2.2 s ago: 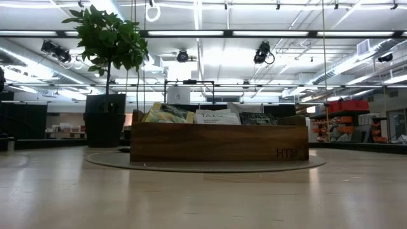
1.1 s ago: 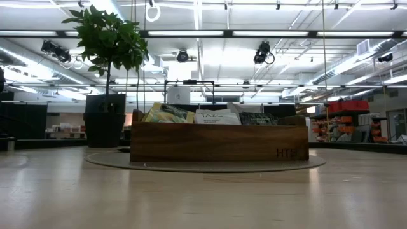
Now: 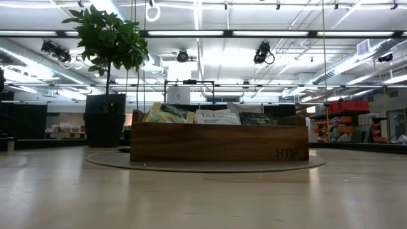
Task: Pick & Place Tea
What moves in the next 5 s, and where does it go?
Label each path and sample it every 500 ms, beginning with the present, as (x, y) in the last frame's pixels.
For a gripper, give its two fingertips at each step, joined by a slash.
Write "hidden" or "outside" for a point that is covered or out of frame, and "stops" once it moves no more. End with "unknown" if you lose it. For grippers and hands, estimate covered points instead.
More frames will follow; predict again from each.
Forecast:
white and orange tea packet: hidden hidden hidden hidden hidden hidden hidden hidden (214, 0) (220, 5) (224, 9)

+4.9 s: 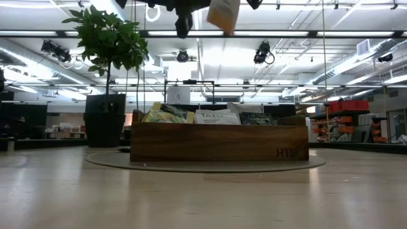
white and orange tea packet: (225, 9) (221, 8) (235, 48) (236, 74) (232, 95) (229, 106) (227, 112) (225, 118) (224, 121) (224, 123) (223, 125)
robot's left gripper: outside outside (231, 27)/(231, 27) (234, 68)/(234, 68) (229, 85)/(228, 85) (228, 82)/(228, 82) (222, 99)/(222, 99) (223, 102)/(223, 102) (223, 104)/(224, 101) (222, 104)/(224, 98) (212, 72)/(215, 66)

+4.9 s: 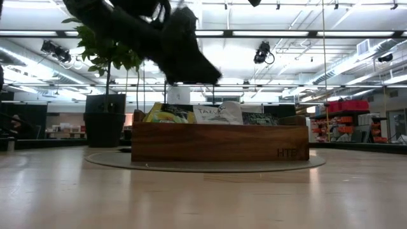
robot's left gripper: (218, 84)/(221, 77) (163, 87)/(165, 82) (150, 112)/(148, 109) (150, 139)/(143, 139) (147, 148)/(142, 148) (145, 149)/(142, 149) (144, 148)/(144, 148) (140, 136)/(135, 135) (149, 137)/(135, 138) (148, 147)/(131, 148) (140, 155)/(129, 155)
robot's right gripper: outside outside/(230, 1) outside/(226, 5) stops

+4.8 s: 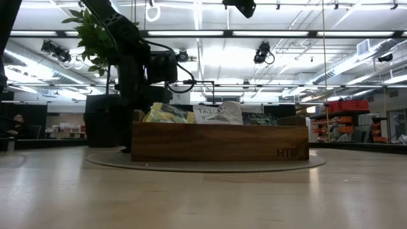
dark blue tea packet: (134, 150) (135, 149) (137, 116) (178, 43) hidden hidden hidden hidden hidden hidden (234, 0)
wooden tea box: (220, 138) (222, 138) (212, 138) stops
robot's left gripper: (144, 154)/(128, 155) (135, 155)/(132, 155) (136, 129)/(136, 129) (178, 50)/(178, 50) outside outside outside outside outside outside outside
robot's right gripper: outside/(224, 3) outside/(224, 3) outside/(223, 2) outside outside outside outside outside outside outside outside

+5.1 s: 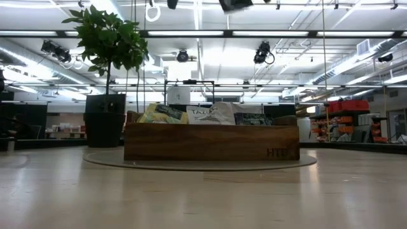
dark blue tea packet: (234, 0) (228, 1) (229, 8) (228, 4) (221, 6) (221, 6) (220, 6) hidden hidden hidden hidden
robot's left gripper: outside outside (222, 7)/outside outside (221, 4)/outside (221, 3)/(222, 0) (221, 3)/(221, 3) outside outside outside outside

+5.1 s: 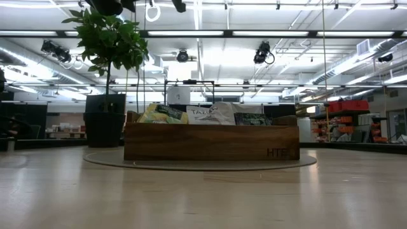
dark blue tea packet: hidden hidden hidden (257, 72) (256, 91) (256, 106) (257, 113) (255, 120) (252, 127) stops
robot's left gripper: outside outside outside outside outside outside outside outside (203, 3)/outside (177, 36)/(177, 32) (170, 43)/(171, 39)
robot's right gripper: outside outside (252, 19)/(252, 19) (261, 62)/(261, 62) (259, 75)/(259, 75) (259, 93)/(259, 93) (263, 96)/(261, 98) (258, 87)/(254, 91) (251, 73)/(249, 78) (233, 76)/(233, 82) (216, 121)/(215, 124)

